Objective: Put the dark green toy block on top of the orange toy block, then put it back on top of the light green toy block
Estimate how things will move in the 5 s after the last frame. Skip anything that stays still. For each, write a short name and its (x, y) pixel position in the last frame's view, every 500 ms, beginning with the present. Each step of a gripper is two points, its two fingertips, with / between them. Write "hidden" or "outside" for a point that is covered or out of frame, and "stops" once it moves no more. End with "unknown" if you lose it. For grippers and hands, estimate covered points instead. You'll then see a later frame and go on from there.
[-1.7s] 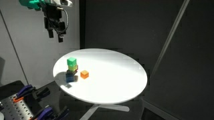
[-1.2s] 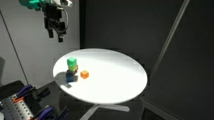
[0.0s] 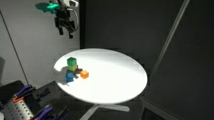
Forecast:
gripper: (71, 39)/(62, 36) (73, 43)/(64, 40) (75, 50)/(67, 47) (76, 54)/(68, 52) (76, 57)/(68, 55) (76, 57)/(68, 55) (76, 58)/(68, 56) (76, 59)/(68, 57) (76, 60)/(68, 57) (76, 61)/(68, 59) (75, 62)/(71, 61)

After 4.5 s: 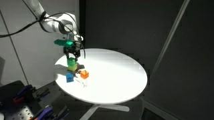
dark green toy block: (72, 62) (72, 62) (73, 62) (73, 59) (73, 57) (77, 57) (80, 60) (82, 62) (83, 64) (83, 65) (84, 66)
gripper: (76, 61)/(68, 59) (75, 62)/(71, 61) (75, 62)/(71, 61) (76, 60)/(71, 59) (76, 58)/(71, 56) (79, 58)/(75, 56) (82, 60)/(79, 58) (84, 63)/(80, 61) (85, 65)/(82, 63) (86, 66)/(82, 64) (86, 67)/(82, 65)

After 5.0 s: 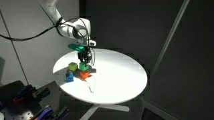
gripper: (86, 67)/(82, 65) (87, 68)/(83, 66) (87, 69)/(83, 67) (87, 70)/(83, 68) (88, 69)/(84, 67) (87, 70)/(83, 68) (89, 69)/(82, 66) (88, 66)/(81, 63) (88, 63)/(80, 60) (86, 59)/(78, 56) (84, 55)/(76, 52)

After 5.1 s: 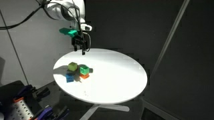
gripper: (83, 55)/(76, 52) (82, 54)/(75, 50) (82, 54)/(75, 50) (83, 55)/(76, 51) (86, 58)/(79, 55) (88, 63)/(81, 59) (88, 65)/(81, 62) (89, 67)/(82, 63) (89, 67)/(82, 64) (89, 68)/(82, 65) (89, 70)/(82, 66)

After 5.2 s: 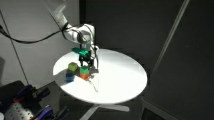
dark green toy block: (85, 70) (85, 70) (85, 70) (85, 67) (84, 64) (82, 61) (78, 60) (76, 60) (74, 60) stops
gripper: (89, 70)/(82, 67) (88, 71)/(84, 69) (88, 70)/(84, 68) (88, 68)/(84, 66) (88, 63)/(84, 62) (85, 61)/(81, 59) (81, 60)/(77, 59) (79, 60)/(74, 58) (77, 59)/(72, 58) (77, 60)/(72, 59) (76, 61)/(71, 60)

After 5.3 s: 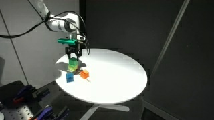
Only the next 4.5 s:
gripper: (78, 61)/(70, 60) (78, 60)/(70, 59) (78, 57)/(70, 56) (75, 55)/(66, 53) (72, 54)/(63, 52) (72, 54)/(63, 51) (69, 52)/(61, 49) (67, 50)/(59, 46) stops

